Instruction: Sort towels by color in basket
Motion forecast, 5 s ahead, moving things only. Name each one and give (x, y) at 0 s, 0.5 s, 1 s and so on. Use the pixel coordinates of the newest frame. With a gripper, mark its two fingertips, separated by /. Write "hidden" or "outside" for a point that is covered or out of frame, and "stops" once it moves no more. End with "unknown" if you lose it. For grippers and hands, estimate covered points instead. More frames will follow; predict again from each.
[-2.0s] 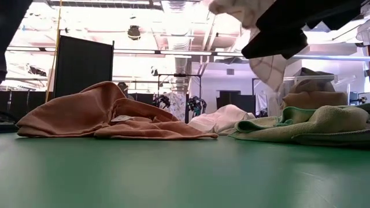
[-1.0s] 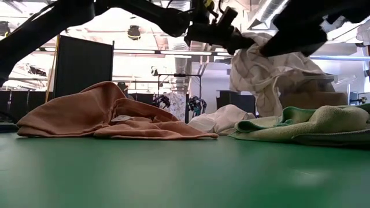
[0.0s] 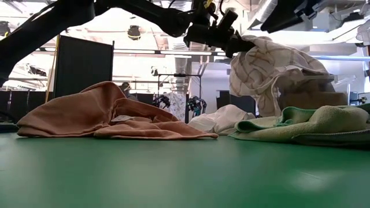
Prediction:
white checked towel: (270, 72) (270, 71) (270, 72) (270, 73) (271, 74) (280, 74) (289, 76) (292, 82) (294, 84) stops
robot's left gripper: (257, 46)/(257, 47) (258, 45)/(258, 46) (260, 43)/(261, 43) (262, 42)/(262, 42) (263, 43)/(263, 43) (259, 44)/(260, 46) (236, 50)/(236, 51) (217, 51)/(213, 49) (204, 52)/(198, 46) (195, 56)/(188, 49) (191, 66)/(185, 58)
robot's right gripper: (262, 27)/(268, 30) (274, 36)/(281, 35) (274, 42)/(280, 42) (264, 48)/(269, 49) (256, 57)/(258, 56) (269, 53)/(270, 53) (300, 64)/(300, 64) (303, 88)/(303, 88) (310, 108)/(310, 107) (311, 106)/(312, 106) (307, 82)/(313, 84)

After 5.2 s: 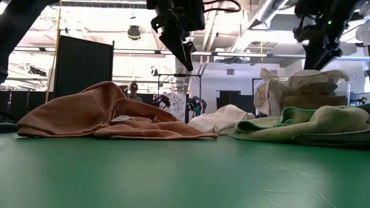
white checked towel: (295, 85) (295, 85) (295, 85) (300, 84) (306, 84) (311, 79) (316, 78) (321, 83) (322, 85) (320, 84) (318, 83)
robot's left gripper: (190, 71)/(184, 64) (196, 88)/(188, 83) (201, 105)/(190, 99) (197, 115)/(182, 109) (196, 115)/(181, 109) (196, 115)/(181, 109) (196, 115)/(181, 109) (196, 115)/(181, 109) (195, 116)/(180, 109) (188, 118)/(173, 111) (184, 121)/(168, 114)
robot's right gripper: (303, 74)/(309, 76) (272, 49)/(272, 53) (257, 70)/(259, 69) (257, 91)/(259, 88) (265, 85)/(265, 84) (276, 66)/(277, 66) (297, 80)/(297, 79) (302, 110)/(302, 110) (302, 118)/(304, 117) (293, 104)/(296, 103) (281, 76)/(287, 76)

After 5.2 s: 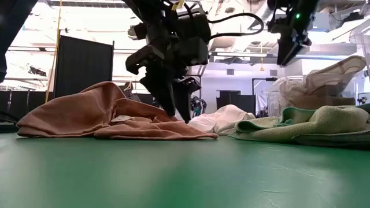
salmon orange towel: (109, 116) (109, 116) (109, 116) (109, 116) (109, 119) (110, 121) (110, 122) (119, 121) (165, 114) (192, 68) (202, 58)
robot's left gripper: (185, 121)/(171, 116) (190, 90)/(183, 88) (166, 87)/(162, 85) (137, 101)/(132, 98) (119, 121)/(117, 121) (121, 133)/(117, 133) (117, 136)/(115, 137) (120, 134)/(119, 134) (156, 96)/(155, 96) (191, 36)/(191, 36) (210, 14)/(210, 14)
robot's right gripper: (277, 65)/(282, 66) (274, 46)/(276, 50) (281, 23)/(278, 32) (280, 25)/(274, 34) (277, 33)/(271, 41) (271, 30)/(266, 38) (265, 25)/(260, 33) (269, 21)/(263, 31) (282, 9)/(274, 21) (293, 37)/(289, 44) (286, 24)/(284, 30)

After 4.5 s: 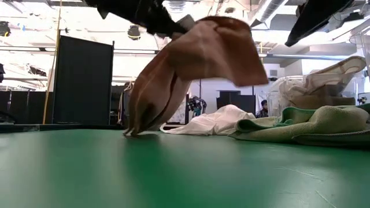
salmon orange towel: (192, 68) (202, 58) (223, 57) (192, 107) (179, 119) (173, 120) (167, 121) (161, 121) (157, 120) (152, 119) (174, 115)
robot's left gripper: (191, 36)/(191, 36) (210, 14)/(210, 14) (228, 2)/(228, 2) (186, 78)/(186, 78) (157, 113)/(157, 113) (143, 130)/(143, 130) (139, 132)/(139, 131) (139, 131)/(139, 131) (152, 124)/(152, 124) (150, 124)/(148, 124) (157, 107)/(150, 106)
robot's right gripper: (293, 37)/(289, 44) (286, 24)/(284, 30) (288, 22)/(286, 28) (294, 19)/(291, 26) (260, 31)/(260, 35) (197, 81)/(204, 81) (171, 126)/(181, 117) (159, 124)/(169, 115) (159, 132)/(169, 126) (154, 143)/(158, 142) (175, 130)/(178, 128)

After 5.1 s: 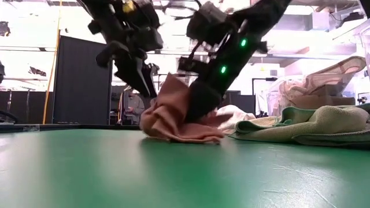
salmon orange towel: (180, 114) (228, 68) (272, 49) (289, 61) (292, 81) (290, 84) (289, 88) (287, 88) (287, 83) (287, 80) (287, 79)
robot's left gripper: (155, 99)/(148, 98) (144, 80)/(137, 79) (144, 110)/(137, 109) (151, 127)/(144, 126) (154, 125)/(146, 124) (153, 125)/(145, 124) (153, 125)/(145, 124) (153, 125)/(145, 124) (153, 125)/(145, 124) (153, 125)/(145, 124) (162, 121)/(155, 120)
robot's right gripper: (183, 122)/(185, 121) (222, 62)/(224, 61) (272, 53)/(275, 51) (305, 56)/(308, 53) (300, 95)/(301, 92) (303, 115)/(305, 113) (303, 118)/(306, 115) (297, 114)/(302, 113) (292, 82)/(297, 83) (290, 62)/(295, 64) (277, 50)/(282, 53)

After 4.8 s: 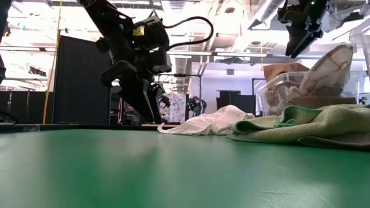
plain white cloth: (215, 122) (215, 122) (215, 122) (215, 122) (214, 123) (214, 122) (213, 119) (228, 82) (271, 49) (298, 52) (299, 72)
robot's left gripper: (158, 123)/(150, 122) (171, 117)/(165, 117) (170, 117)/(164, 116) (169, 116)/(161, 114) (167, 115)/(157, 113) (167, 115)/(157, 113) (167, 115)/(157, 113) (166, 116)/(156, 113) (167, 115)/(157, 113) (168, 114)/(158, 112) (170, 113)/(161, 110)
robot's right gripper: (286, 55)/(291, 57) (258, 34)/(260, 39) (236, 52)/(237, 56) (210, 83)/(215, 84) (204, 110)/(215, 109) (199, 131)/(211, 130) (206, 132)/(206, 132) (215, 80)/(215, 79) (271, 25)/(271, 24) (295, 36)/(295, 36) (305, 83)/(306, 82)

